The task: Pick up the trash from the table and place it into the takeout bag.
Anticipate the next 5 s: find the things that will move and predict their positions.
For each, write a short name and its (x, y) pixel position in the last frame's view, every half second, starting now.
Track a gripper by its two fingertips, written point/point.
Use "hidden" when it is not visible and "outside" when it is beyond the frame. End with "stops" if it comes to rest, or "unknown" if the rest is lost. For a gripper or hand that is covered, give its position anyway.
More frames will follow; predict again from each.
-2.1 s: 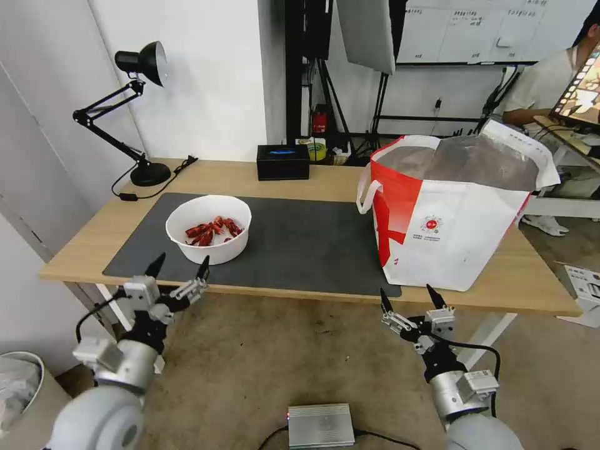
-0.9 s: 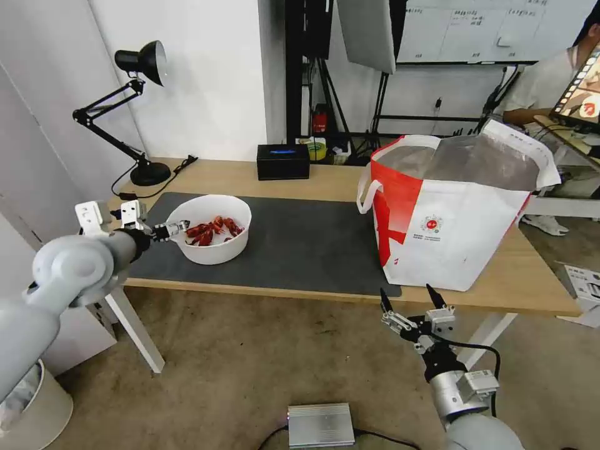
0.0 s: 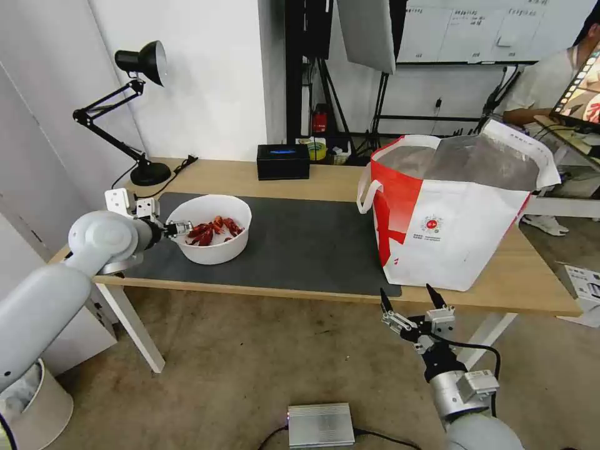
white plastic bowl with crayfish shells: (209, 230) (209, 230) (212, 230) (219, 236) (245, 216) (277, 188) (305, 167) (337, 147) (374, 127) (401, 122) (430, 119)
robot's left gripper: (155, 233)/(192, 225) (165, 237)/(195, 231) (174, 235)/(185, 233) (182, 233)/(182, 233) (200, 207)/(200, 207) (229, 172)/(229, 172) (263, 160)/(263, 160) (289, 121)/(290, 120) (322, 113)/(322, 113) (346, 111)/(346, 111) (374, 105)/(374, 105)

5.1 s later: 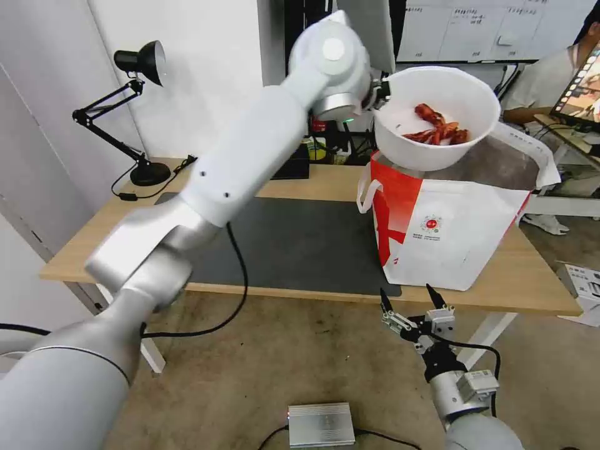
white plastic bowl with crayfish shells: (436, 118) (434, 122) (434, 136) (440, 146) hidden hidden hidden hidden hidden hidden hidden
robot's left gripper: (383, 106)/(383, 106) (381, 110)/(381, 110) (384, 119)/(385, 119) (392, 131)/(392, 131) (393, 137)/(410, 136) (371, 135)/(414, 131) (327, 133)/(370, 126) (288, 151)/(328, 143) (235, 169)/(274, 163) (180, 194)/(223, 196) (170, 221)/(210, 225)

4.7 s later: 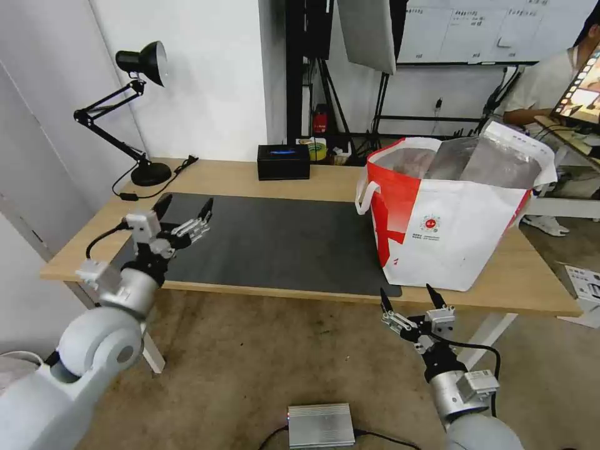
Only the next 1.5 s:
robot's left gripper: (170, 196)/(213, 198) (167, 241)/(207, 244) (161, 267)/(201, 269) (165, 273)/(205, 277)

